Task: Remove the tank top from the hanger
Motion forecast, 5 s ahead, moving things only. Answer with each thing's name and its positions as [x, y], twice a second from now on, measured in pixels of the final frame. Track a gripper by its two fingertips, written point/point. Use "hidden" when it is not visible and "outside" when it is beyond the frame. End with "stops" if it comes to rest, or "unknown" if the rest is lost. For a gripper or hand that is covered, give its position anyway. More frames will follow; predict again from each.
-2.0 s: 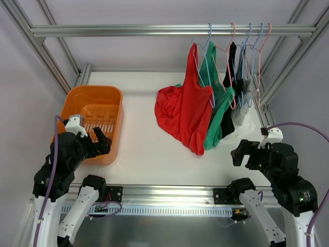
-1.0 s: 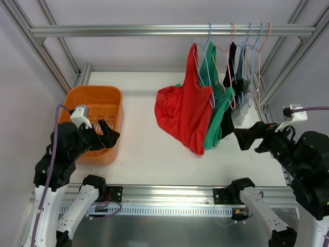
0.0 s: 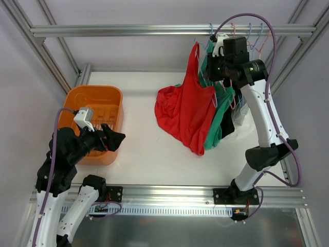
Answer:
red tank top: [187, 109] [187, 104] [187, 114] [185, 124] [187, 127] [186, 126] [183, 122] [182, 131] [179, 137] [176, 140] [176, 140]
blue wire hanger: [207, 66] [207, 59] [206, 84] [205, 109] [208, 117] [208, 120] [211, 130] [206, 97] [183, 65] [191, 101] [197, 71]
robot's left gripper: [108, 132]/[125, 134] [110, 136]/[127, 138] [112, 127]/[128, 131] [139, 103]/[151, 109] [168, 89]/[180, 97] [169, 89]/[170, 89] [147, 86]/[147, 86] [170, 151]/[170, 152] [162, 159]/[162, 159] [135, 139]/[151, 146] [123, 141]/[139, 149]
robot's right gripper: [205, 76]/[205, 76] [205, 68]/[205, 68] [203, 96]/[203, 96] [205, 123]/[205, 123] [210, 137]/[210, 137] [210, 140]/[210, 140] [218, 166]/[218, 166] [204, 119]/[204, 119] [174, 103]/[174, 103] [190, 125]/[190, 125] [190, 83]/[190, 83]

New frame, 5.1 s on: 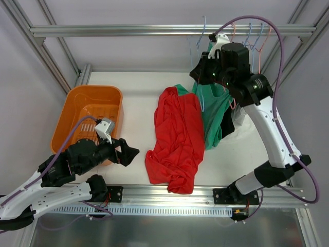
red tank top: [176, 140] [176, 140] [176, 140] [176, 140] [175, 141] [169, 141] [154, 127] [123, 103] [96, 100] [91, 116] [94, 122]
robot's left gripper: [123, 142]/[139, 150] [124, 143]/[139, 152] [133, 139]/[151, 144] [164, 137]/[182, 141] [175, 147]/[179, 148] [164, 142]/[164, 142] [149, 105]/[149, 105] [107, 51]/[108, 51] [70, 63]/[71, 63] [74, 89]/[78, 86] [91, 105]/[109, 99]
robot's right gripper: [191, 73]/[191, 73] [188, 74]/[188, 74] [181, 82]/[198, 83] [211, 115]/[228, 110] [216, 140]/[231, 130] [215, 144]/[230, 134] [216, 145]/[230, 135] [216, 146]/[230, 135] [216, 147]/[230, 136] [212, 146]/[226, 137] [212, 121]/[231, 116]

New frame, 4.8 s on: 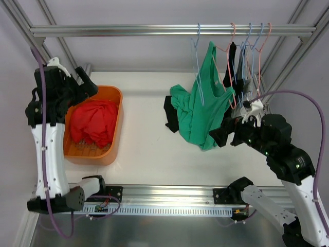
green tank top: [203, 106] [203, 106] [203, 106] [200, 106] [200, 104] [204, 105] [208, 111] [214, 126] [217, 144] [210, 144] [193, 141]
pink wire hanger: [226, 67] [227, 67] [226, 67] [219, 66] [217, 61] [226, 68] [238, 92] [252, 127] [263, 152] [245, 149] [209, 137]
robot's left gripper: [79, 97]/[97, 87] [123, 141]/[136, 143] [123, 140]/[136, 144] [124, 139]/[136, 144] [123, 139]/[136, 144] [122, 139]/[135, 145] [122, 131]/[135, 137] [166, 105]/[180, 122] [206, 93]/[215, 102] [193, 93]/[194, 93] [122, 104]/[123, 104]
robot's right gripper: [210, 131]/[227, 126] [225, 88]/[242, 86] [226, 75]/[232, 74] [221, 75]/[222, 75] [220, 69]/[221, 69] [229, 76]/[229, 76] [240, 101]/[241, 101] [257, 143]/[257, 143] [269, 167]/[270, 167] [256, 159]/[256, 159] [229, 153]/[229, 153]

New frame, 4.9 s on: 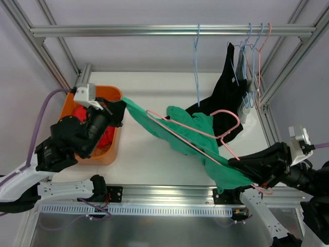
green tank top: [194, 140] [191, 147] [192, 151] [192, 154] [192, 154] [192, 154] [192, 154] [192, 154] [192, 154] [191, 155] [185, 158]
pink wire hanger: [211, 144] [206, 105] [209, 80] [216, 75] [225, 87] [213, 70] [207, 62] [205, 64] stops
robot's left gripper: [126, 99]/[126, 99] [168, 138]/[169, 138] [179, 157]/[179, 158] [149, 147]/[163, 154] [135, 145]/[152, 154] [134, 146]/[151, 155] [139, 145]/[157, 154] [157, 143]/[174, 152] [177, 142]/[193, 150] [187, 154]/[191, 156] [179, 142]/[180, 142]
robot's right gripper: [230, 159]/[230, 159] [214, 102]/[214, 102] [196, 94]/[196, 94] [251, 107]/[251, 107] [224, 88]/[224, 88] [213, 64]/[214, 64] [205, 71]/[205, 71] [202, 79]/[221, 81] [245, 115]/[264, 116] [238, 129]/[258, 129] [237, 131]/[257, 131]

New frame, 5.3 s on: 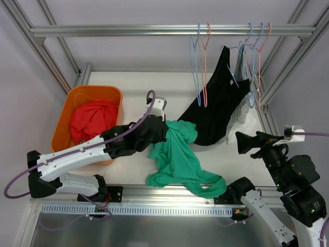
green tank top: [180, 161] [166, 150] [163, 151] [162, 152] [161, 151] [160, 151] [141, 133] [117, 119] [136, 128] [167, 140] [114, 113]
black tank top: [213, 105] [205, 106] [203, 108] [202, 108] [202, 108] [202, 108] [201, 104] [192, 97] [190, 99] [197, 107] [194, 112]
blue wire hanger: [239, 66] [235, 66] [235, 66] [235, 66] [235, 66] [235, 66] [234, 66] [228, 65] [227, 64] [231, 64] [230, 64]
grey tank top: [239, 99] [234, 102] stops
robot's left gripper: [167, 127]/[167, 127] [150, 110]/[150, 110] [155, 142]/[156, 142] [150, 152]/[152, 152] [150, 152]/[150, 152] [149, 151]/[150, 151] [134, 121]/[135, 121] [90, 61]/[91, 61] [138, 91]/[139, 91] [151, 103]/[151, 103] [45, 31]/[45, 31]
robot's right gripper: [238, 131]/[257, 131] [238, 131]/[258, 131] [238, 131]/[257, 131] [234, 132]/[254, 131] [232, 132]/[251, 131] [231, 132]/[249, 131] [231, 132]/[249, 131] [231, 131]/[249, 130] [228, 128]/[247, 127] stops

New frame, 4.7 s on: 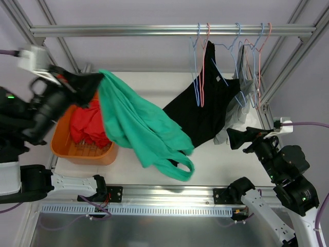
green tank top: [143, 129] [99, 105] [105, 104] [104, 104] [99, 112] [91, 107] [79, 118] [84, 120] [90, 121] [93, 122] [93, 122]
black tank top: [198, 109] [192, 113] [189, 115] stops
robot's left gripper: [103, 73]/[103, 73] [42, 19]/[43, 18] [65, 44]/[65, 44] [77, 53]/[78, 53] [50, 47]/[51, 47] [28, 35]/[29, 35] [56, 59]/[56, 59] [93, 105]/[93, 105] [90, 125]/[109, 116] [83, 137]/[104, 134] [87, 144]/[107, 144]
robot's right gripper: [229, 128]/[247, 127] [227, 128]/[246, 127] [223, 126]/[240, 125] [223, 127]/[240, 125] [223, 127]/[240, 125] [219, 126]/[237, 124] [217, 125]/[234, 123] [215, 128]/[231, 124] [213, 137]/[229, 130] [239, 143]/[261, 143] [245, 146]/[269, 147]

